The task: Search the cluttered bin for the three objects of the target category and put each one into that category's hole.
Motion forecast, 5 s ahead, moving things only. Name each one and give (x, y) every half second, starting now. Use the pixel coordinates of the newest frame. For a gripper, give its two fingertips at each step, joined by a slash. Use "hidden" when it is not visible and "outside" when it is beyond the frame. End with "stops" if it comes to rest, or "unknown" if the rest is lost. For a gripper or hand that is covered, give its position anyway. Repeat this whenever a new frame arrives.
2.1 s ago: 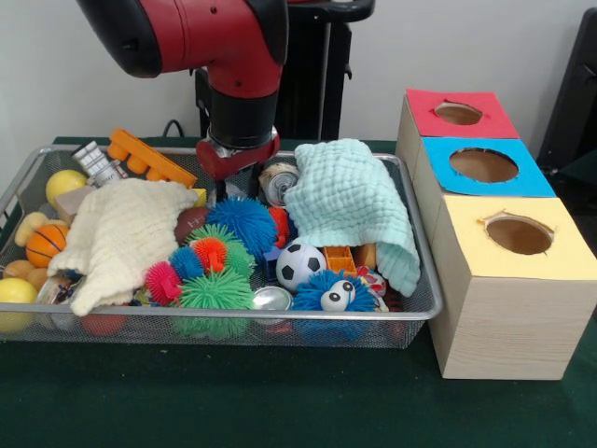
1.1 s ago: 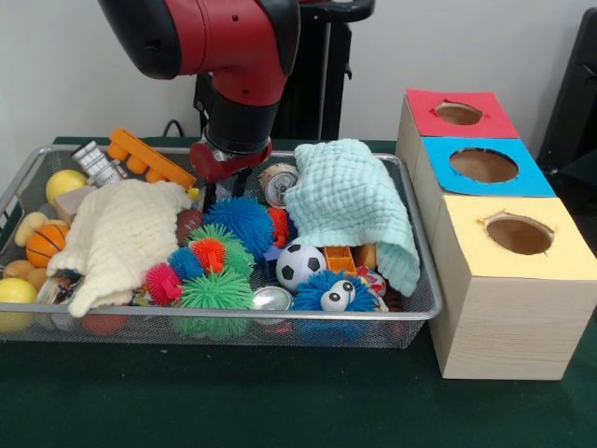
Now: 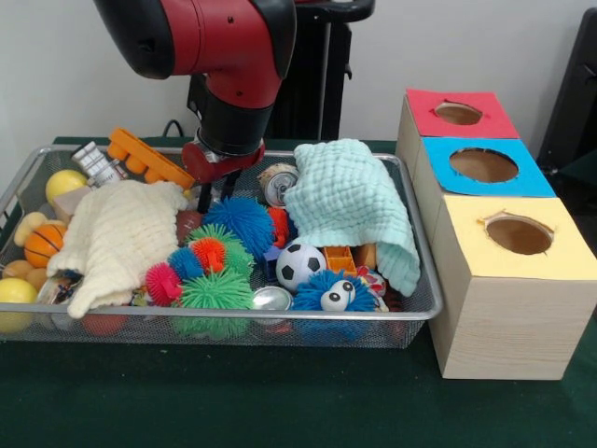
crushed clear plastic bottle: (214, 198) (213, 197) (207, 195) (208, 194) (212, 196) (227, 201) stops
long orange toy brick: (149, 161) (148, 160) (144, 159) (145, 159) (151, 162) (171, 174) (166, 178) stops
gripper: (220, 206)/(208, 212) (218, 205)/(210, 209) (199, 185)/(199, 185) (176, 160)/(176, 160) (180, 174)/(180, 174) (205, 183)/(205, 183) (232, 181)/(209, 191) (242, 176)/(219, 187) (234, 175)/(210, 186) (240, 180)/(216, 191) (251, 193)/(227, 204)

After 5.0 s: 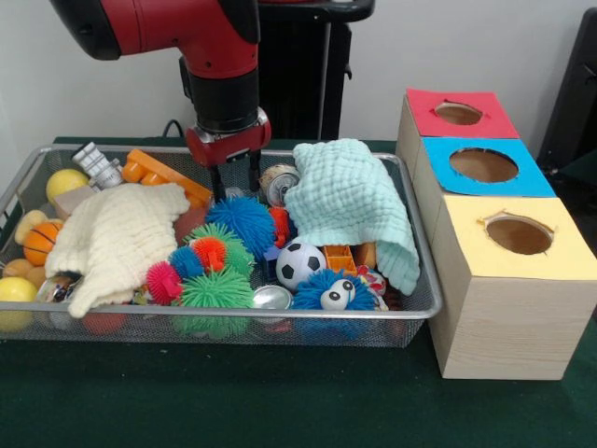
crushed clear plastic bottle: (229, 200) (230, 200) (230, 200) (224, 200) (211, 201) (210, 201) (208, 199) (203, 195) stops
long orange toy brick: (166, 178) (166, 178) (166, 178) (160, 174) (149, 168) (148, 166) (147, 164) (142, 158) (134, 154) stops
gripper: (251, 192)/(227, 203) (249, 194)/(227, 205) (246, 197)/(225, 208) (236, 199)/(216, 210) (217, 200)/(199, 208) (215, 201)/(200, 208) (215, 200)/(200, 207) (209, 191)/(193, 197) (168, 152)/(167, 152) (181, 120)/(181, 120) (205, 123)/(205, 123)

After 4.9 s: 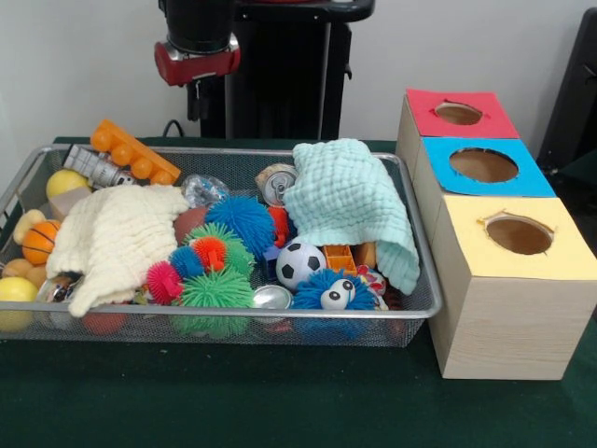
gripper: (198, 120)/(198, 120) (211, 141)/(211, 141) (227, 146)/(207, 155) (234, 148)/(212, 158) (233, 156)/(214, 166) (231, 159)/(213, 169) (230, 164)/(214, 173) (231, 166)/(216, 176) (229, 167)/(211, 176) (211, 161)/(190, 170) (208, 150)/(186, 159)

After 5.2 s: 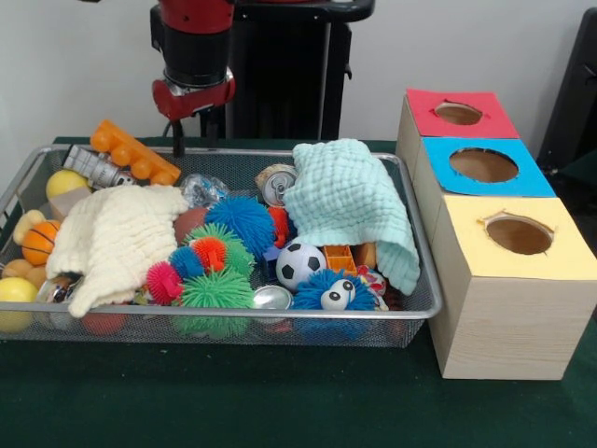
gripper: (207, 147)/(185, 156) (198, 138)/(171, 146) (183, 137)/(154, 144) (212, 158)/(187, 167) (234, 170)/(213, 180) (226, 181)/(205, 191) (220, 184)/(199, 194) (212, 181)/(192, 192) (208, 182)/(187, 193) (194, 186)/(194, 186) (194, 187)/(194, 187)

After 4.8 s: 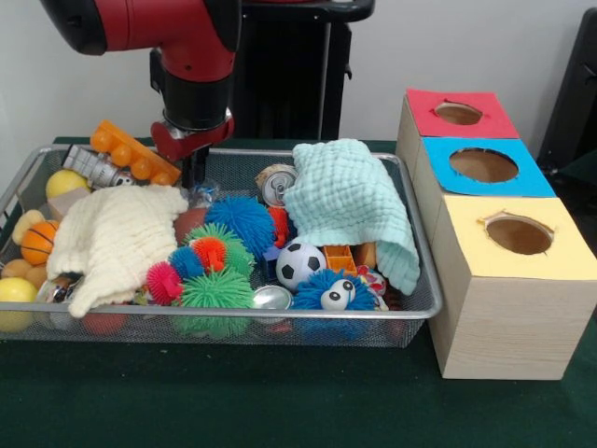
crushed clear plastic bottle: (201, 194) (202, 194) (200, 180) (196, 157) (208, 144) (251, 119) (290, 101) (350, 92) (401, 84) (422, 85) (430, 91)
gripper: (194, 186)/(194, 186) (195, 187)/(195, 187) (192, 185)/(192, 185) (186, 151)/(186, 151) (186, 137)/(186, 137) (220, 120)/(220, 120) (265, 91)/(265, 91) (318, 81)/(318, 81) (375, 73)/(375, 73) (408, 68)/(408, 68) (414, 73)/(414, 73)

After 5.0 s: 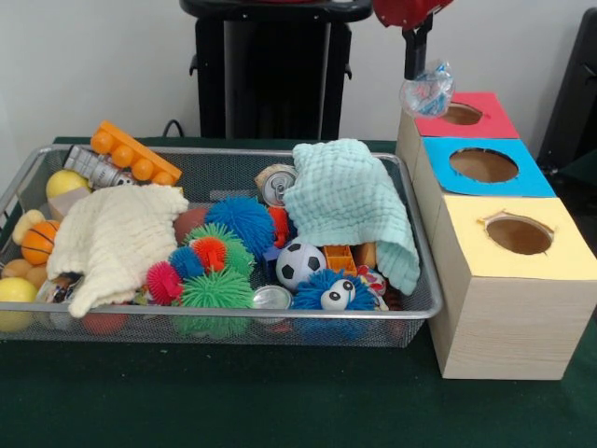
crushed clear plastic bottle: (428, 91) (449, 98) (457, 101) (465, 106) (486, 112) (502, 118) (494, 123) (481, 127) hidden hidden hidden
gripper: (417, 76)/(417, 76) (439, 84)/(439, 84) (449, 84)/(449, 84) (452, 89)/(452, 89) (482, 96)/(482, 96) (495, 98)/(495, 98) (486, 101)/(486, 101) (481, 101)/(481, 101) (483, 102)/(483, 102) (490, 112)/(490, 112) (489, 111)/(489, 111)

